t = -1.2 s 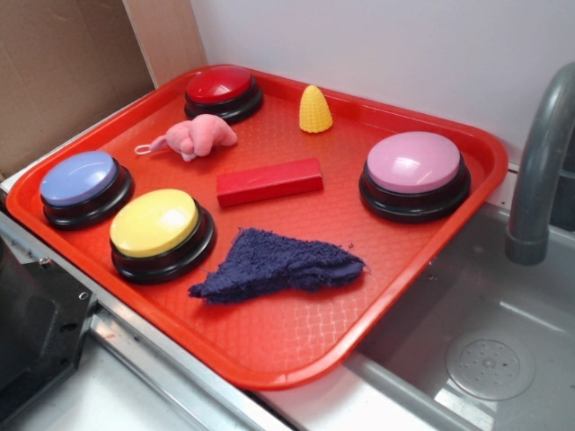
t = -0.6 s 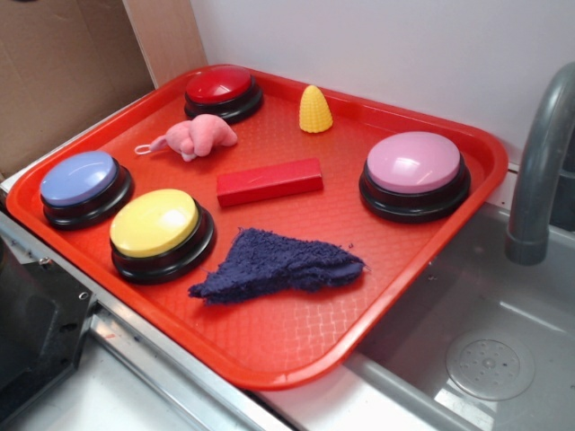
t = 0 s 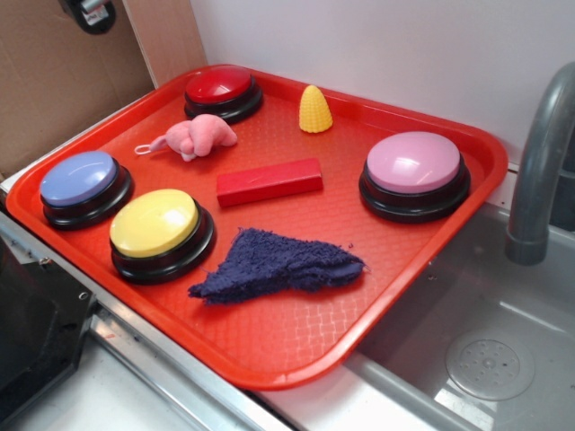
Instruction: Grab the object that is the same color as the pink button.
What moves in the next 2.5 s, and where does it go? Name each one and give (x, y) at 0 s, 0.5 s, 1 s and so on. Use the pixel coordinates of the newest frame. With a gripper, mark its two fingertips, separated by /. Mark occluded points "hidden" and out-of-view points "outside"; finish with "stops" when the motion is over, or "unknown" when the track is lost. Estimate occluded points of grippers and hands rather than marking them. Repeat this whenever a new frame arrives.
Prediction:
pink plush toy: (196, 136) (196, 136) (197, 136) (202, 134) (219, 129) (209, 104)
robot's right gripper: outside/(112, 29) (152, 56)/(163, 96) (167, 128)/(168, 166) (186, 151)/(187, 181) (202, 154)/(205, 168) (154, 99)/(163, 109)

